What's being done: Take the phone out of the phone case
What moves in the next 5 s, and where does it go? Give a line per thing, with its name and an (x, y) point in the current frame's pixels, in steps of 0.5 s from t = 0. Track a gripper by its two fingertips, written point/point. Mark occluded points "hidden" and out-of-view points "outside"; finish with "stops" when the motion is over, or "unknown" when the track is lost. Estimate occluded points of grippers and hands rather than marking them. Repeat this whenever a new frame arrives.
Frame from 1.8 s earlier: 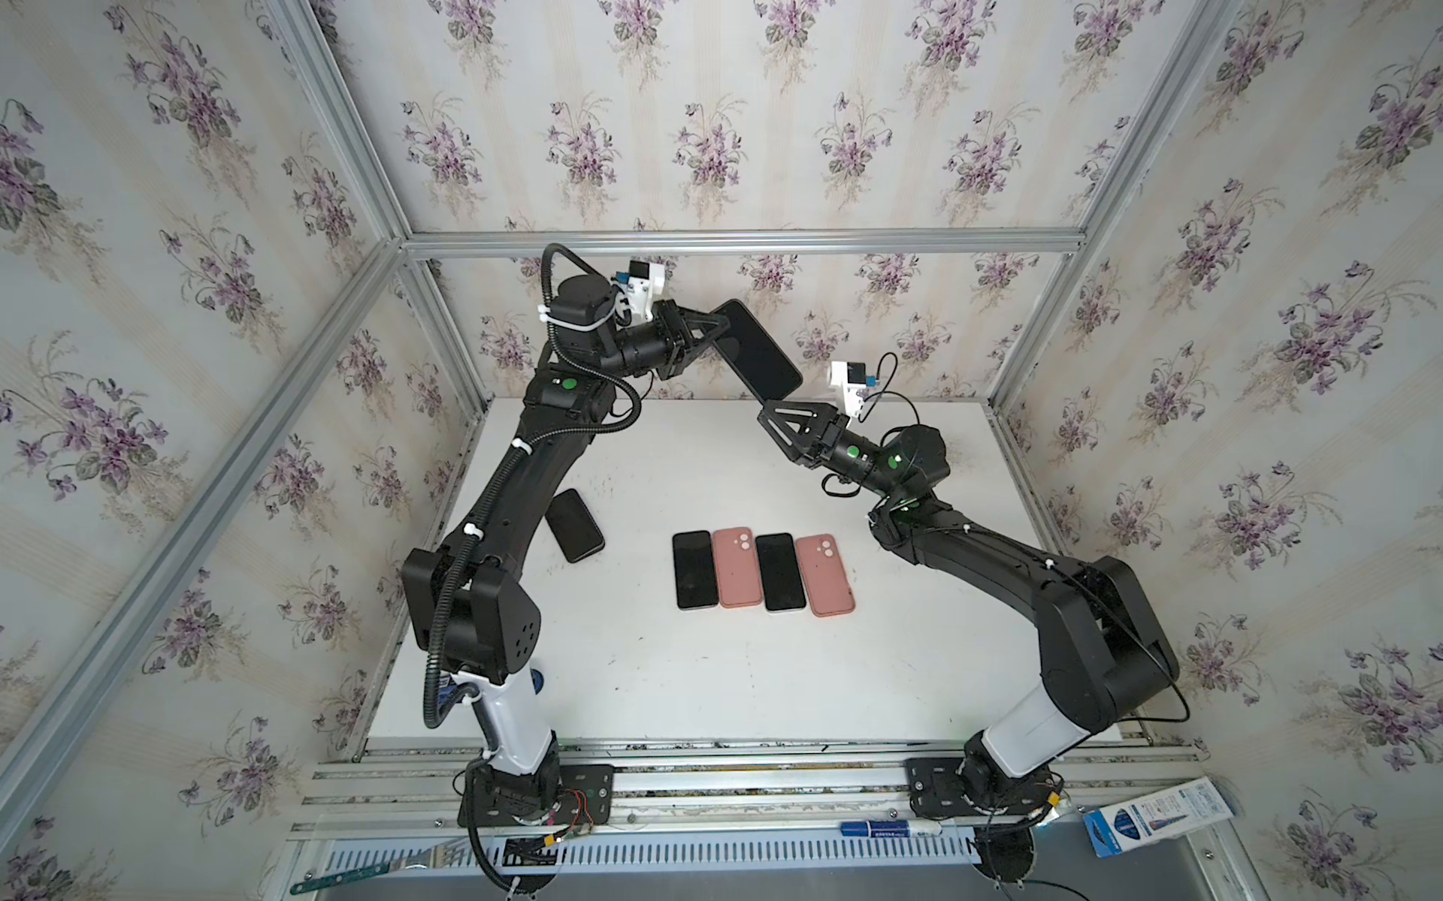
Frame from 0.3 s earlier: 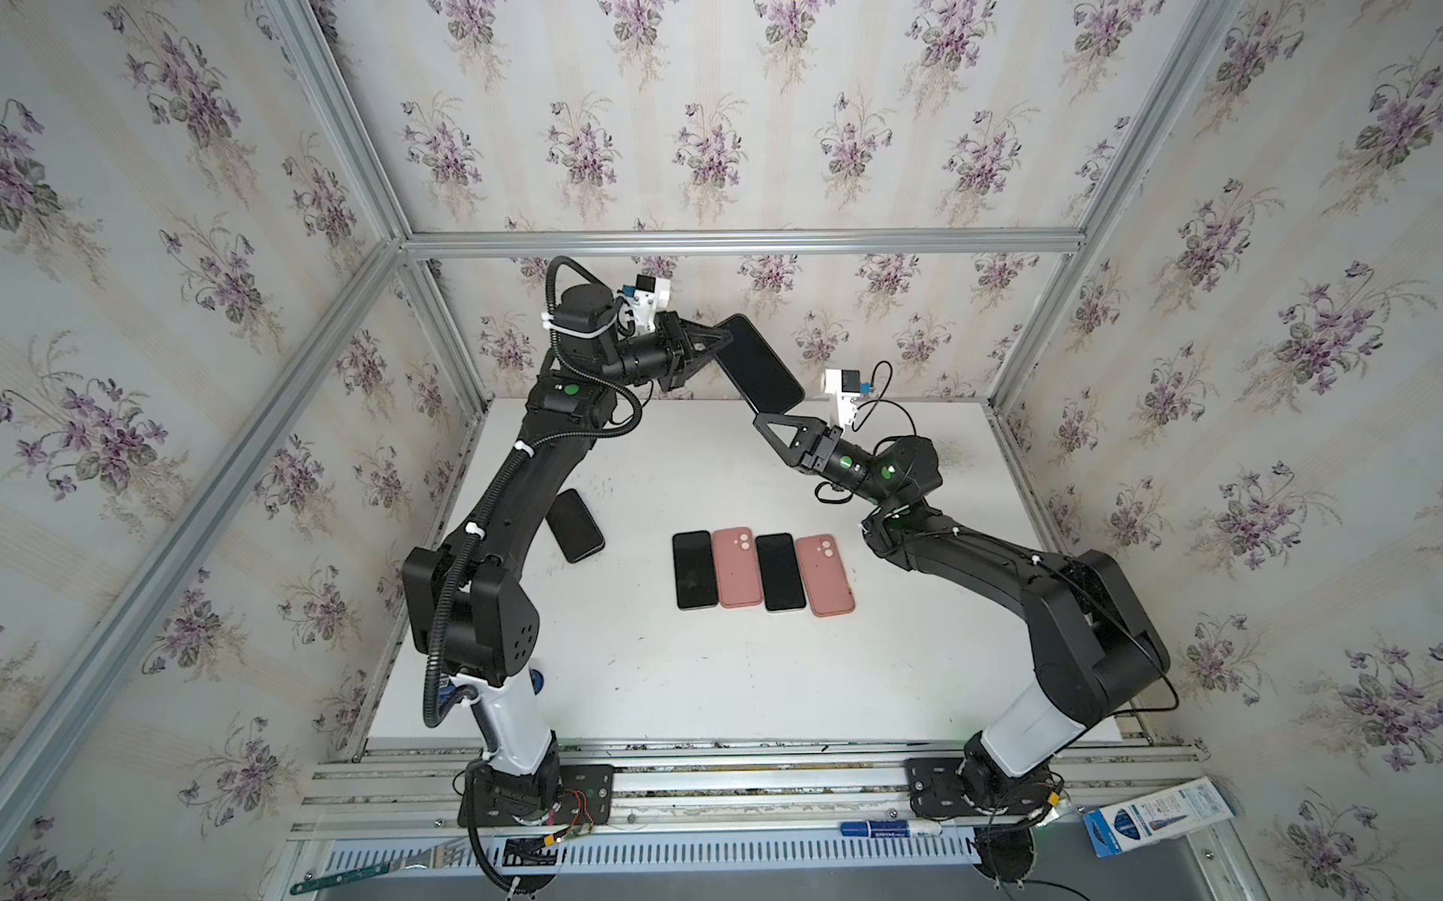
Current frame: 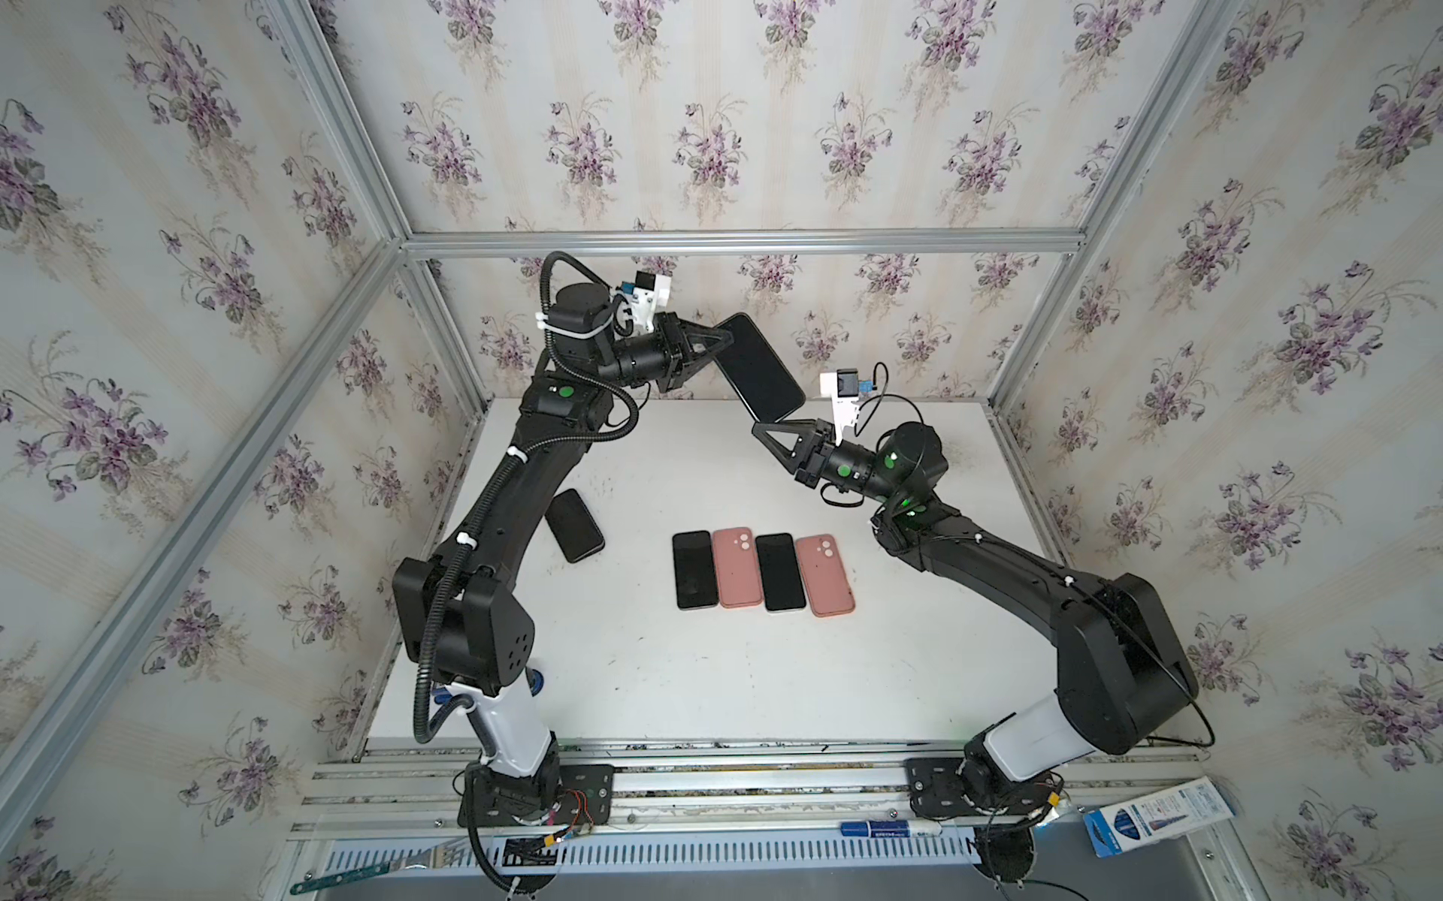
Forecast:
black smartphone: (758, 367) (760, 360) (740, 390) (741, 402) (742, 410) (743, 412) (748, 420) (758, 434) (764, 437) (771, 432) (777, 435)
black phone case: (758, 367) (760, 360) (740, 390) (741, 402) (742, 410) (743, 412) (748, 420) (758, 434) (764, 437) (771, 432) (777, 435)
robot's left gripper: (730, 341)/(732, 337) (733, 328)/(734, 324) (724, 350)/(726, 350) (727, 368)/(729, 370) (733, 372)/(736, 374) (734, 373)/(737, 375) (742, 379)/(743, 381) (758, 393)/(759, 395) (772, 395)/(774, 398) stops
robot's right gripper: (755, 430)/(756, 428) (789, 454)/(802, 447) (816, 423)/(821, 411) (787, 445)/(784, 432) (778, 459)/(774, 447) (775, 459)/(773, 456) (776, 470)/(774, 467) (782, 492)/(780, 488) (783, 491)/(780, 487) (791, 484)/(788, 479) (804, 482)/(802, 477)

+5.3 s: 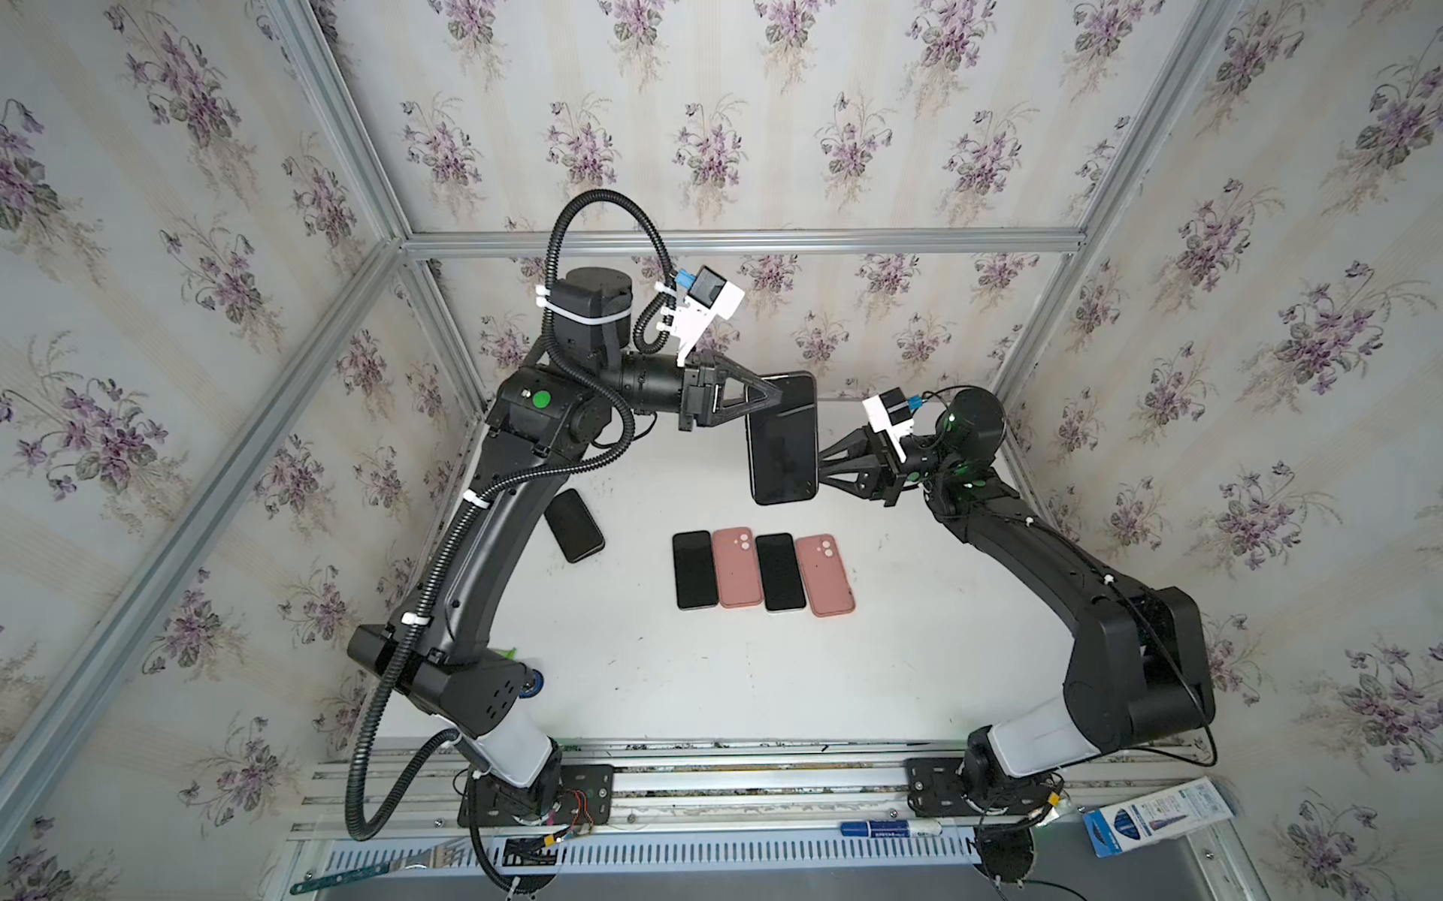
black smartphone: (780, 439) (778, 417) (791, 369) (796, 358) (798, 356) (795, 350) (794, 349) (795, 351) (800, 361) (798, 385) (789, 419)
black phone case: (780, 439) (778, 417) (791, 369) (796, 358) (798, 356) (795, 350) (794, 349) (795, 351) (800, 361) (798, 385) (789, 419)
robot's left gripper: (777, 391)/(778, 393) (772, 371)/(774, 373) (768, 328)/(770, 325) (772, 317)/(773, 314) (773, 317)/(774, 313) (766, 310)/(767, 306) (766, 310)/(767, 307) (769, 311)/(770, 307) (779, 318)/(780, 315) (773, 334)/(774, 331) (775, 387)/(776, 384)
robot's right gripper: (813, 477)/(809, 464) (817, 476)/(813, 452) (839, 420)/(837, 415) (826, 424)/(821, 422) (820, 414)/(816, 414) (823, 425)/(815, 422) (817, 415)/(808, 413) (815, 414)/(807, 412) (812, 403)/(805, 404) (812, 408)/(809, 409) (800, 450)/(799, 451)

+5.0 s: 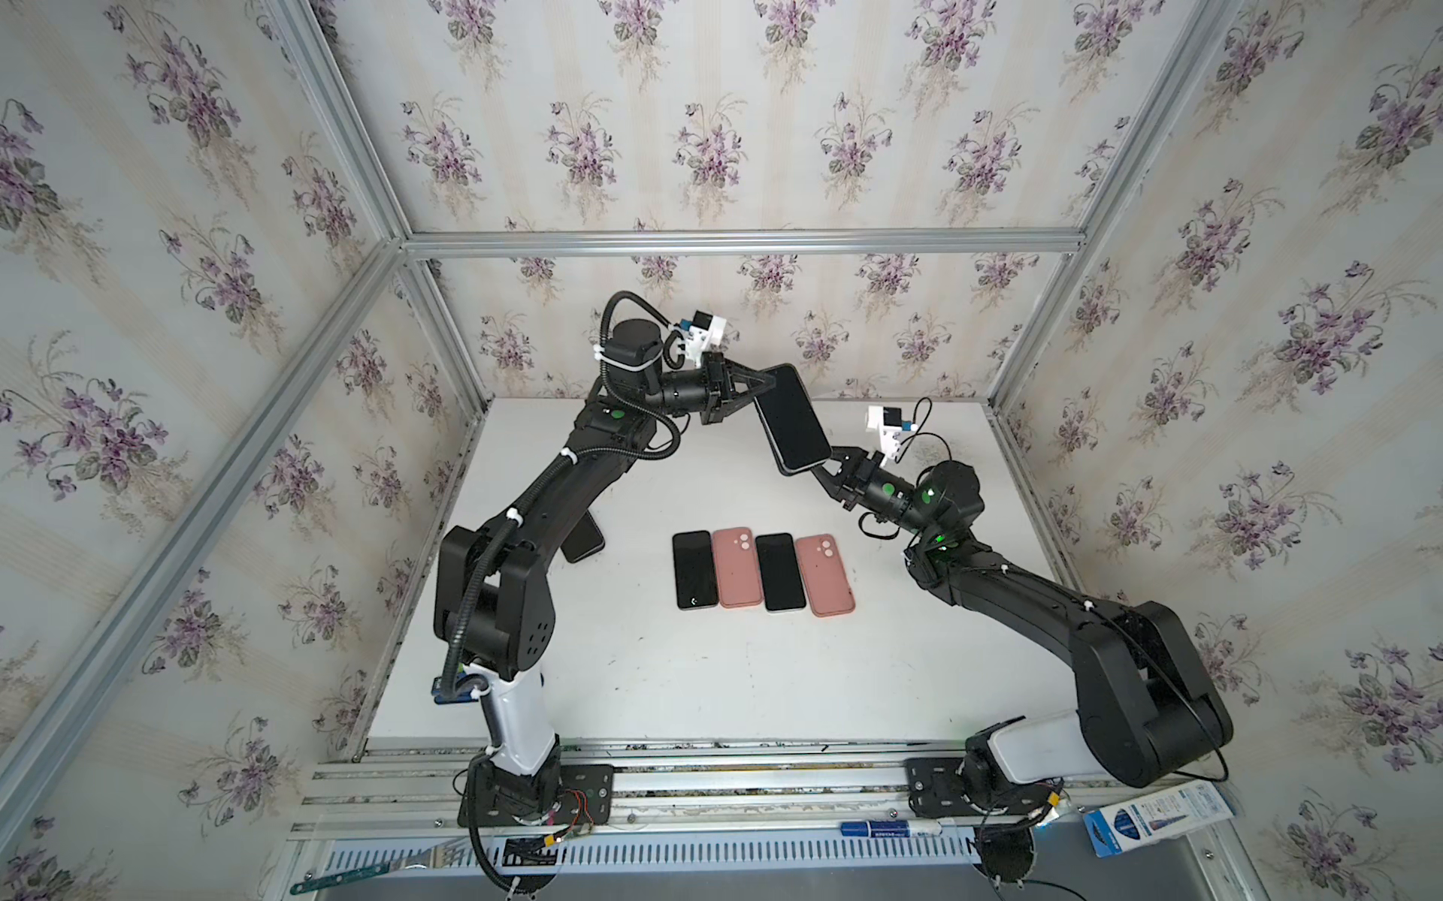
black smartphone: (789, 419) (787, 460) (785, 474) (789, 486) (791, 493) (791, 495) (790, 497) (788, 497) (784, 497) (781, 496) hidden
black phone case: (789, 419) (787, 460) (785, 474) (789, 486) (791, 493) (791, 495) (790, 497) stops
robot's left gripper: (775, 387)/(776, 384) (783, 432)/(787, 427) (774, 454)/(789, 434) (759, 471)/(781, 450) (747, 446)/(782, 433) (772, 467)/(809, 496) (778, 486)/(810, 520) (777, 481)/(806, 512) (783, 488)/(802, 507) (780, 492)/(788, 500) (759, 471)/(762, 474)
robot's right gripper: (800, 450)/(799, 451) (795, 486)/(795, 489) (798, 494)/(798, 497) (799, 498)/(799, 501) (800, 503)/(800, 505) (801, 503)/(801, 506) (801, 505)/(801, 508) (799, 503)/(799, 505) stops

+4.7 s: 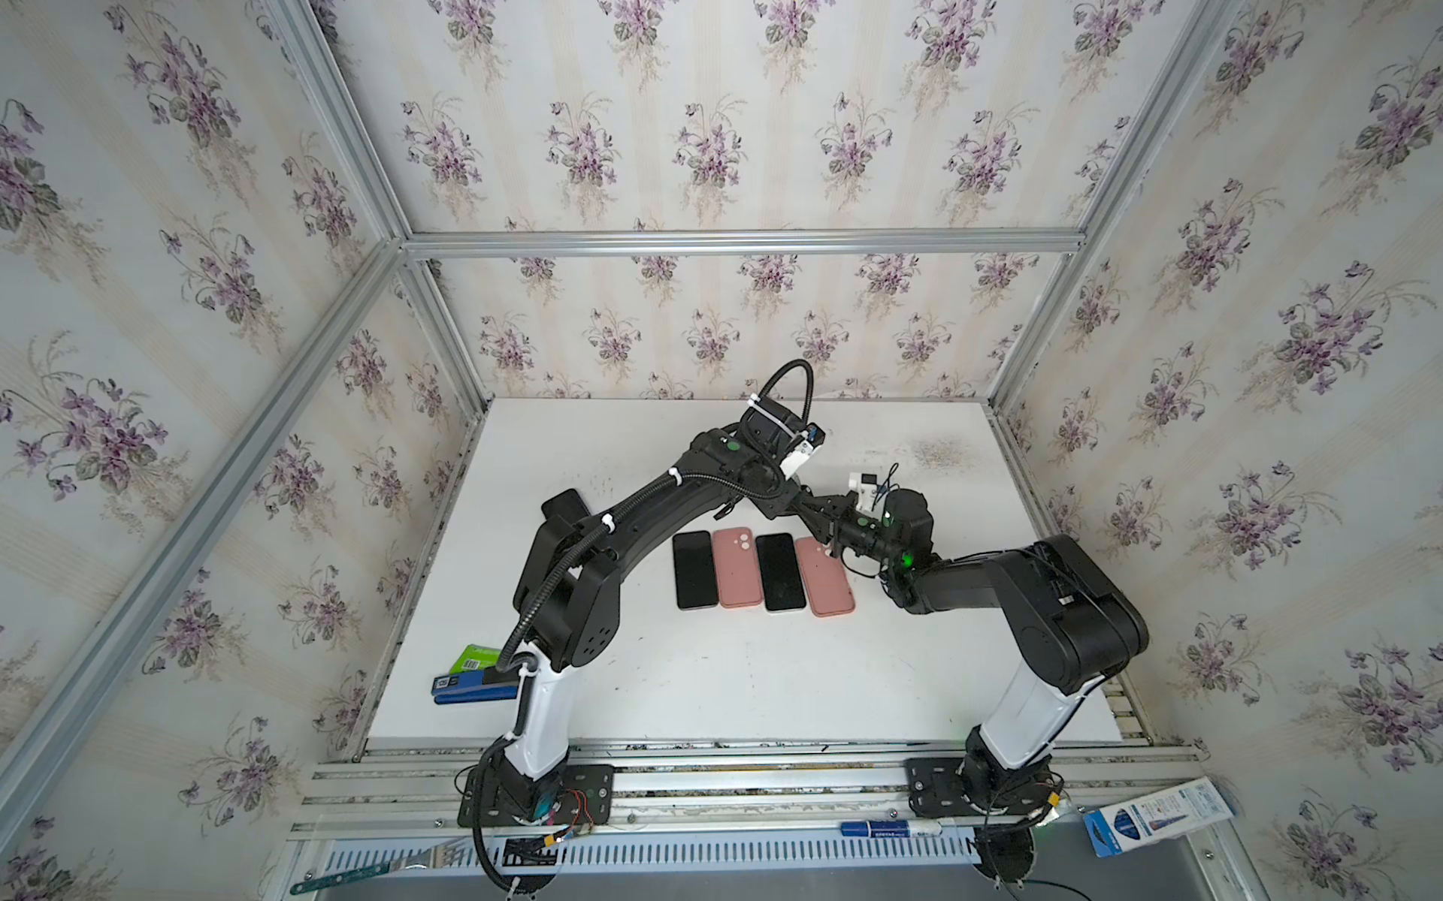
black smartphone: (780, 496) hidden hidden hidden hidden hidden (681, 502) stops
black phone case: (782, 496) (778, 491) (760, 478) (750, 494) (741, 502) (731, 503) (724, 498) stops
robot's left gripper: (777, 488)/(781, 493) (736, 454)/(740, 458) (689, 493)/(692, 497) (688, 505)/(690, 509) (685, 507)/(691, 525) (683, 495)/(694, 520) (642, 462)/(691, 486) (642, 528)/(691, 513) (654, 539)/(698, 515) (662, 534)/(704, 516) (650, 550)/(693, 538)
robot's right gripper: (792, 501)/(792, 504) (789, 506)/(789, 509) (763, 491)/(763, 494) (750, 506)/(751, 510) (734, 515)/(735, 518) (735, 518)/(736, 521) (730, 513)/(731, 517) (724, 498)/(733, 525) (732, 487)/(746, 520) (744, 476)/(761, 511) (768, 480)/(785, 518)

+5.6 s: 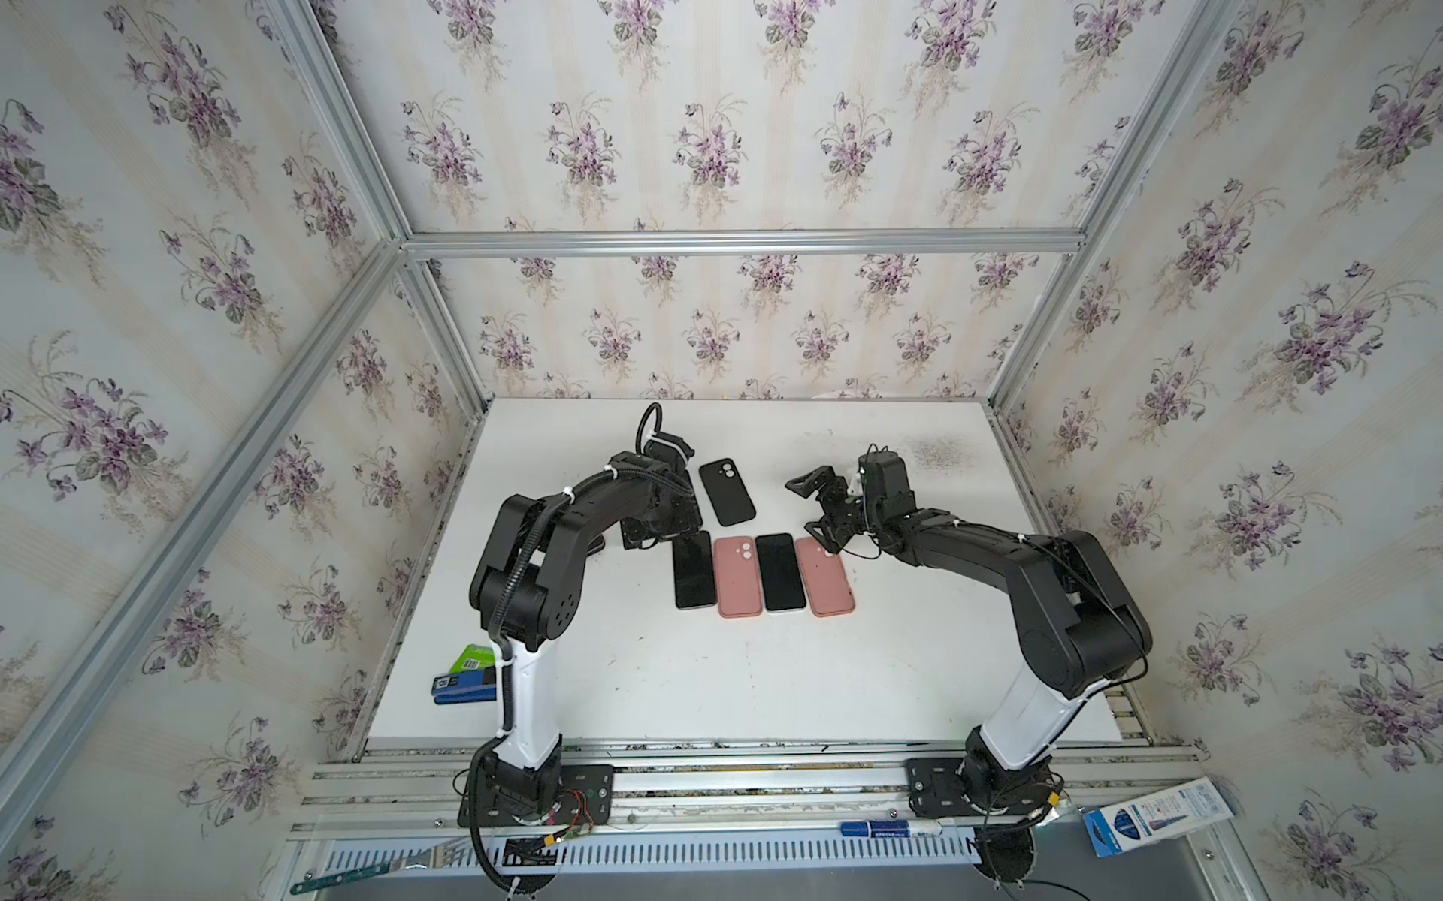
robot's left gripper: (643, 543)/(686, 534) (645, 534)/(688, 526) (637, 544)/(677, 537) (640, 529)/(681, 523) (622, 529)/(674, 516) (582, 534)/(636, 513) (546, 549)/(599, 528) stops
robot's right gripper: (788, 484)/(806, 524) (821, 508)/(845, 547) (841, 524)/(870, 559) (844, 551)/(882, 582) (823, 553)/(857, 579) (802, 546)/(831, 574) (806, 526)/(845, 545) (768, 529)/(809, 538) (762, 526)/(802, 534) (743, 521)/(781, 529) (717, 520)/(753, 528)

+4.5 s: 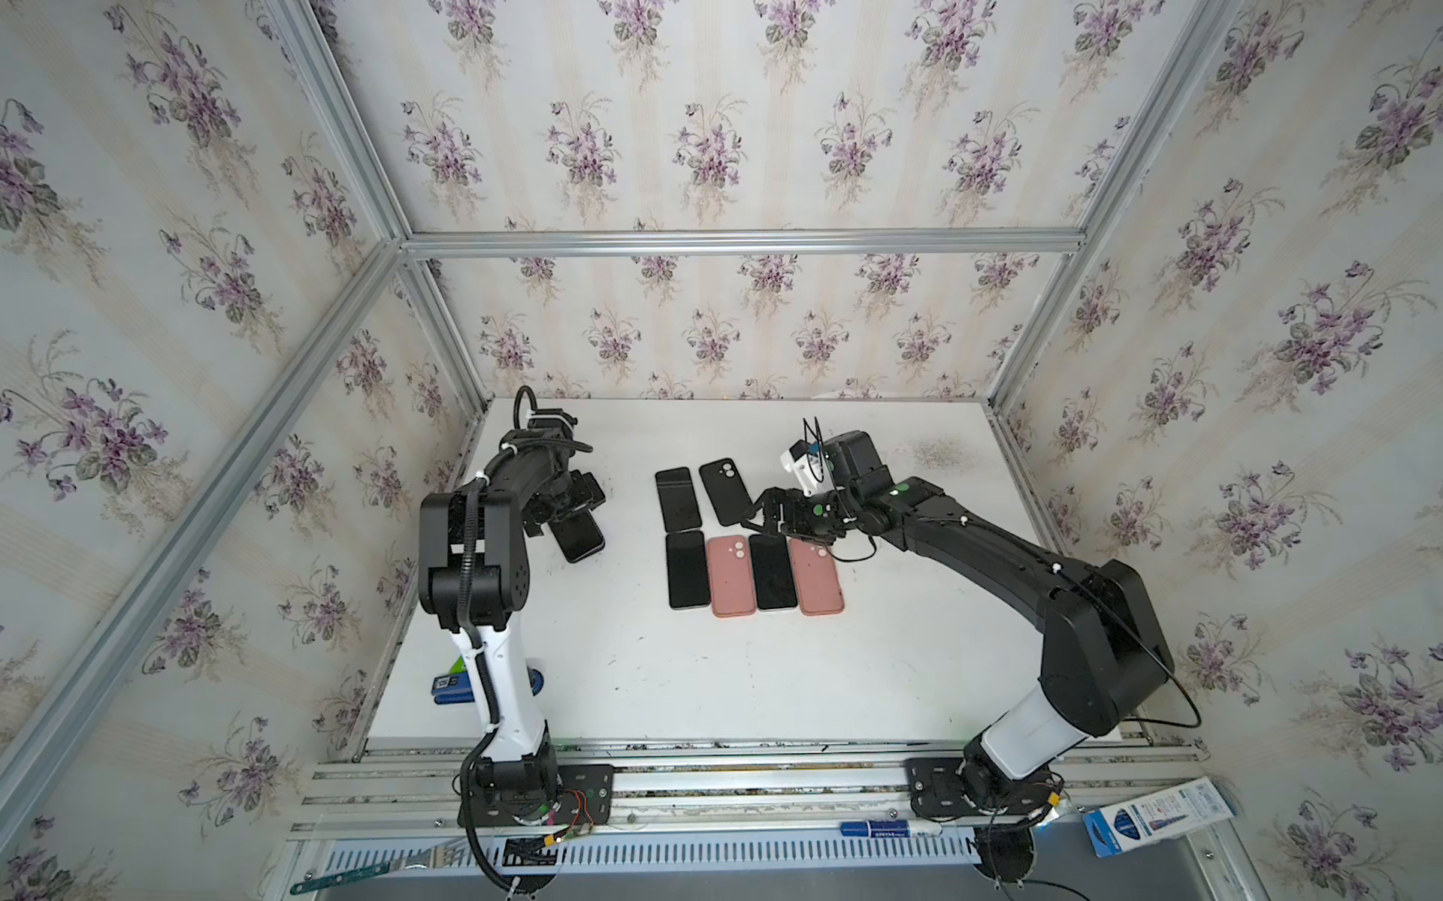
black phone in dark case: (573, 525) (572, 525) (571, 528) (573, 532) (573, 532) (573, 532) (573, 534) (578, 536) (584, 533) (606, 519) (627, 501)
robot's left gripper: (544, 532)/(592, 509) (546, 542)/(592, 520) (551, 542)/(592, 522) (558, 542)/(595, 522) (549, 537)/(595, 511) (545, 530)/(589, 503) (547, 531)/(590, 507) (554, 534)/(588, 514) (560, 526)/(594, 505) (589, 509)/(621, 486) (615, 490)/(647, 467)
robot's right gripper: (743, 521)/(781, 529) (717, 520)/(753, 528) (711, 529)/(746, 537) (688, 535)/(721, 544) (678, 540)/(711, 550) (679, 541)/(712, 551) (677, 541)/(710, 551) (671, 539)/(703, 551) (662, 539)/(693, 551) (634, 534)/(654, 542) (636, 530)/(644, 535)

